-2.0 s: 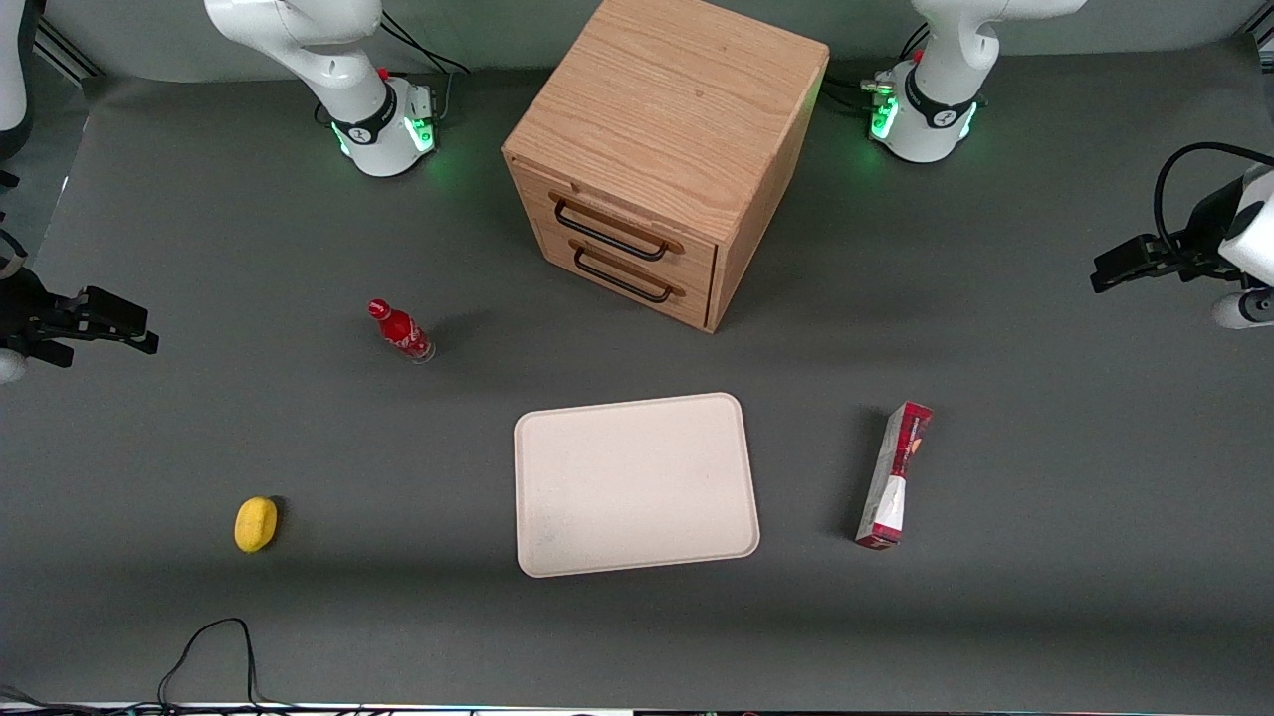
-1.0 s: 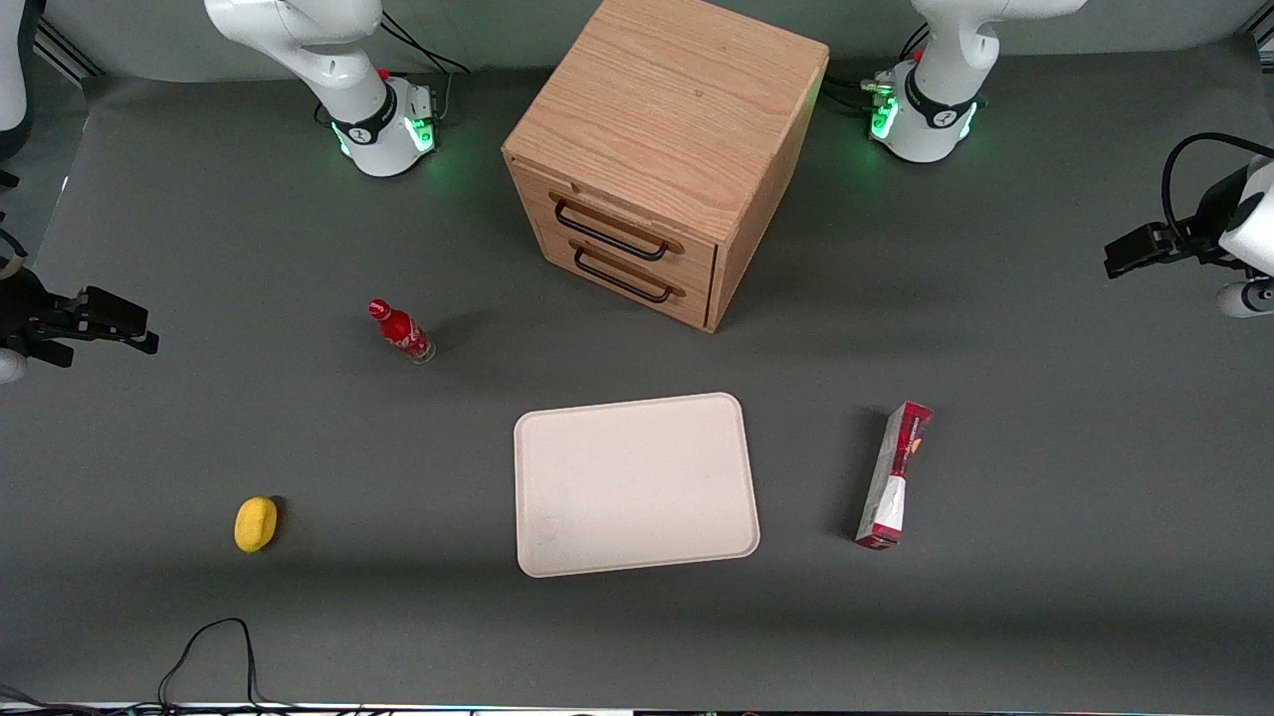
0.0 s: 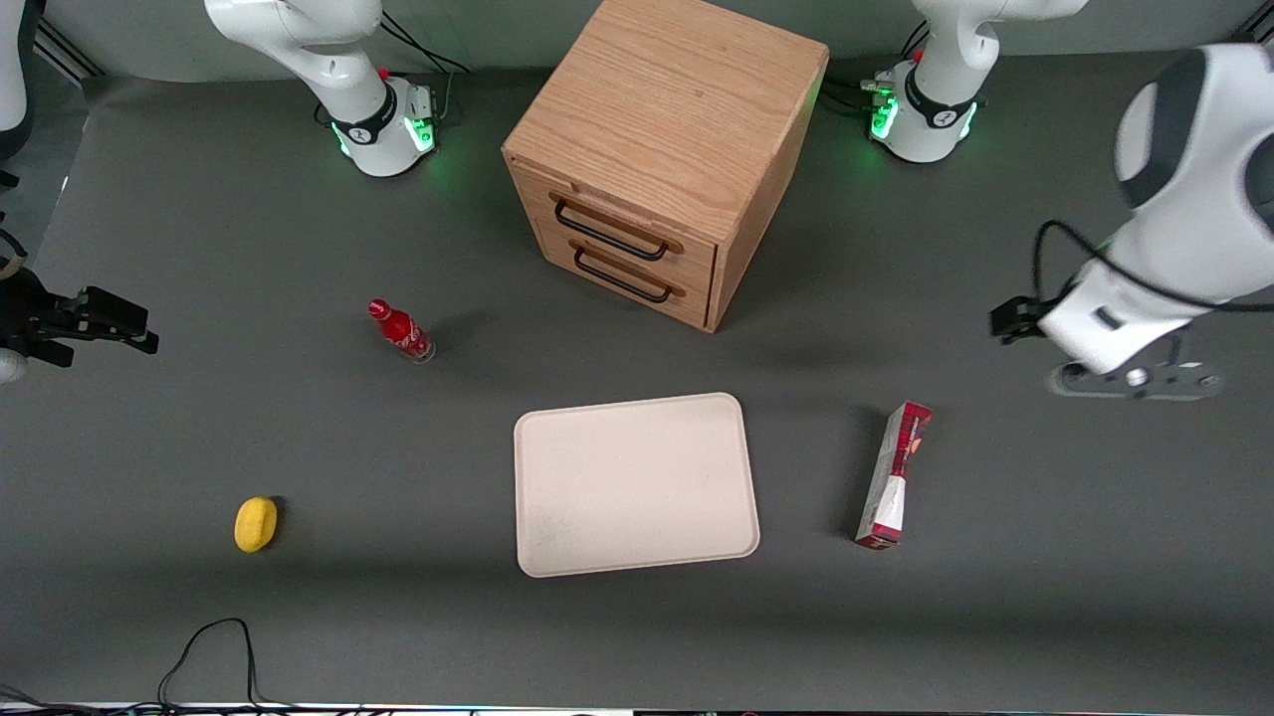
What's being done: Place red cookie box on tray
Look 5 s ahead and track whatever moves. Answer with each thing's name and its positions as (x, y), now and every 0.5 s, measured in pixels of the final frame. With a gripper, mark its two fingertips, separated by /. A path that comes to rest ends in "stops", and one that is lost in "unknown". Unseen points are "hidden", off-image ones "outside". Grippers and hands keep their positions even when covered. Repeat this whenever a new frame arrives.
red cookie box: (894, 475) (894, 475) (894, 475) (894, 475) (894, 475) (893, 475) (914, 468) (984, 442) (980, 416) (797, 466) (731, 500)
gripper: (1014, 334)/(1098, 334) (905, 407)/(982, 417) (889, 448)/(955, 458) (870, 450)/(928, 462) (868, 457)/(924, 471) (879, 461)/(908, 468) (897, 467)/(899, 467) (1015, 417)/(1018, 417) (1015, 389)/(1018, 389) (776, 458)/(778, 458) (722, 495)/(724, 495)

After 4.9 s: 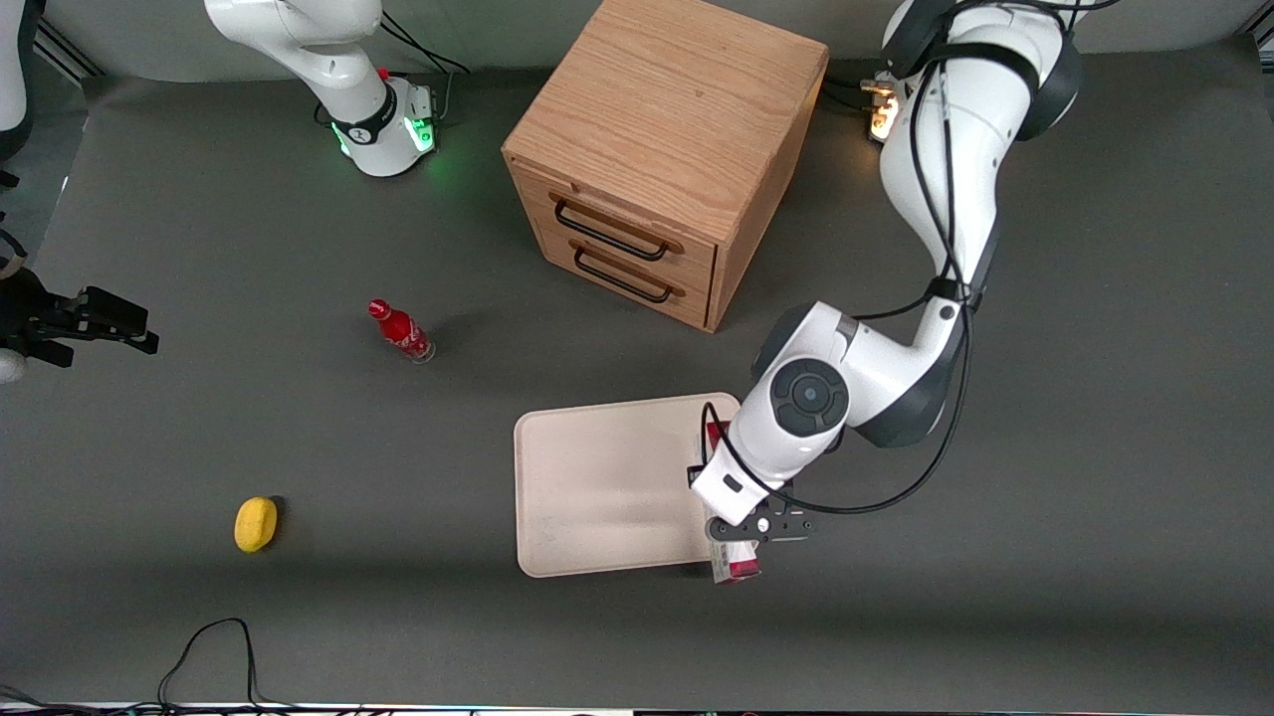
gripper: (721, 491)/(723, 491) (722, 499)/(724, 498) (726, 488)/(728, 488) (730, 483)/(731, 483) (712, 480)/(746, 478) (723, 484)/(784, 479) (824, 468)/(899, 464) (913, 415)/(991, 413) (994, 385)/(1075, 386) (1109, 339)/(1195, 336) (1092, 291)/(1175, 287)

